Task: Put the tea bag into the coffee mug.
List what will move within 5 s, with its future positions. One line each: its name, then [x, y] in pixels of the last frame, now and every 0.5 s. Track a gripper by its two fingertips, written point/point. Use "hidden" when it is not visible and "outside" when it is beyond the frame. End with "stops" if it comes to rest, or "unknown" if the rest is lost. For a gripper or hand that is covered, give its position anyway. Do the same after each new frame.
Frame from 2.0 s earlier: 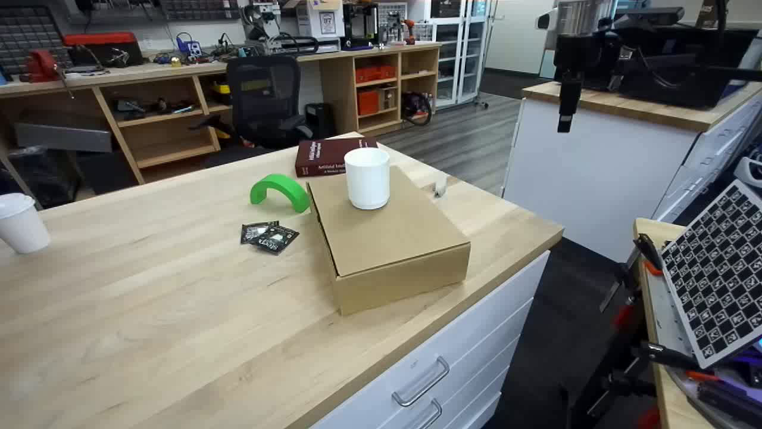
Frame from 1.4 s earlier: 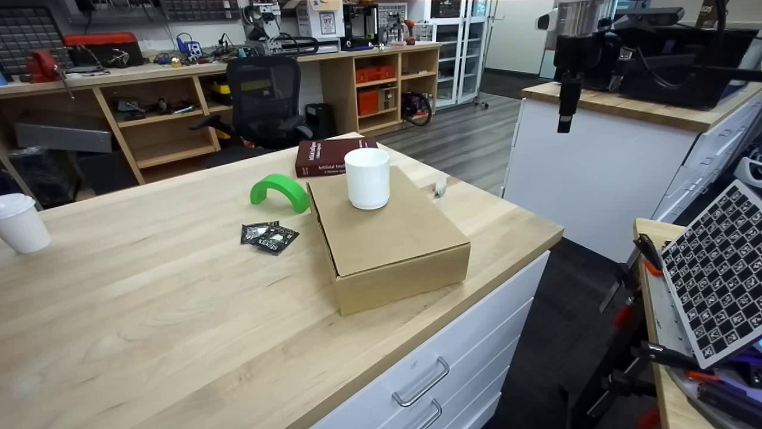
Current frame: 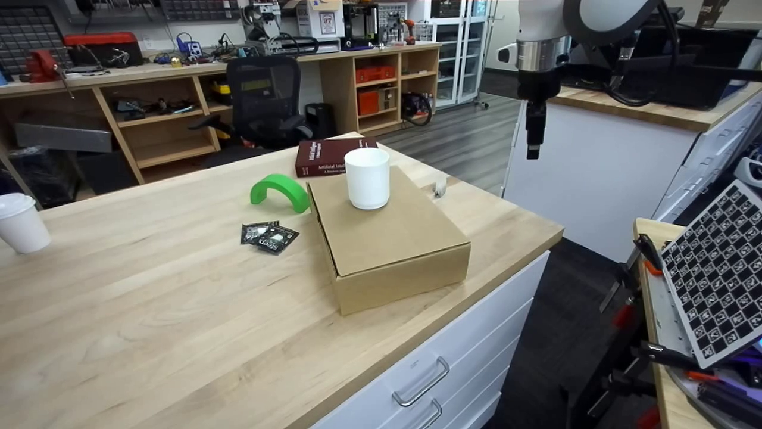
gripper: [531, 137]/[532, 156] [510, 123]/[509, 142] [499, 118]/[505, 136] [493, 127]/[504, 143] [479, 156]/[495, 171] [463, 144]/[482, 160] [463, 146]/[488, 157] [467, 145]/[494, 156] stops

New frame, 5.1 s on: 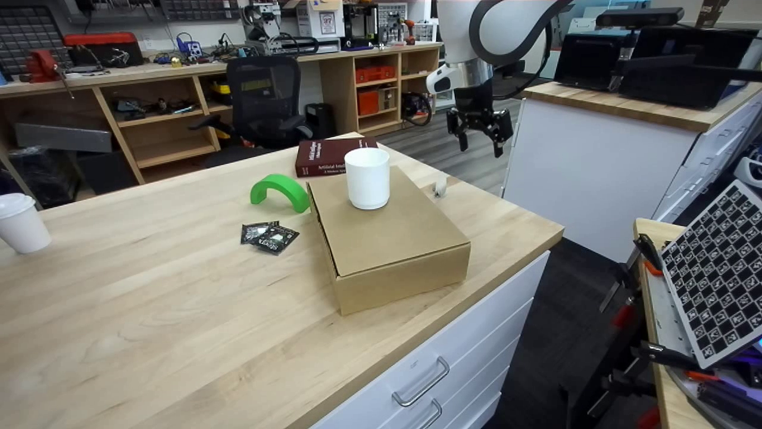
gripper: [466, 149]/[497, 154] [443, 160]/[474, 168] [428, 170]/[457, 178] [426, 169]/[442, 174] [432, 168]/[433, 169] [433, 168]/[435, 168] [432, 171]/[441, 174] [427, 182]/[450, 189] [426, 182]/[450, 189] [434, 185]/[444, 188] [437, 184]/[438, 185]

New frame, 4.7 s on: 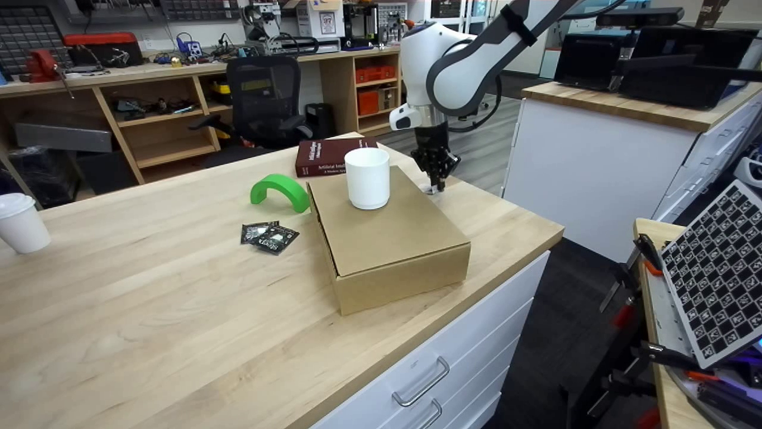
white tea bag: [432, 189] [429, 186] [413, 163] [399, 144] [397, 134] [397, 128] [396, 135] [389, 134] [382, 132] [374, 122] [374, 118]
gripper: [436, 185]/[442, 187] [434, 181]/[436, 182] [418, 156]/[420, 157] [409, 145]/[410, 146] [405, 134]/[406, 135] [411, 129]/[412, 130] [408, 138]/[410, 139] [398, 125]/[399, 126] [396, 134]/[397, 135] [388, 126]/[390, 127] [389, 120]/[391, 122]

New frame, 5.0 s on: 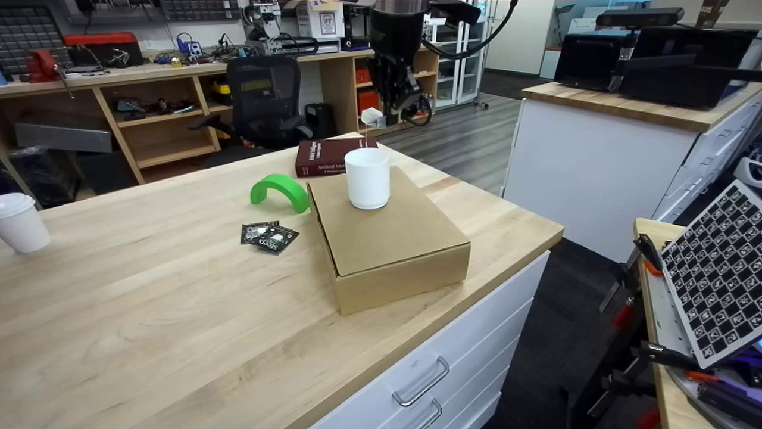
white tea bag: [374, 118] [382, 148] [374, 142] [367, 135] [363, 134] [360, 134] [358, 133] hidden hidden hidden hidden
gripper: [389, 120]/[391, 122] [397, 150]/[399, 152] [391, 150]/[394, 152] [382, 136]/[384, 138] [378, 140]/[380, 142] [375, 137]/[377, 139] [373, 136]/[375, 138] [370, 133]/[376, 139] [365, 122]/[384, 140] stops

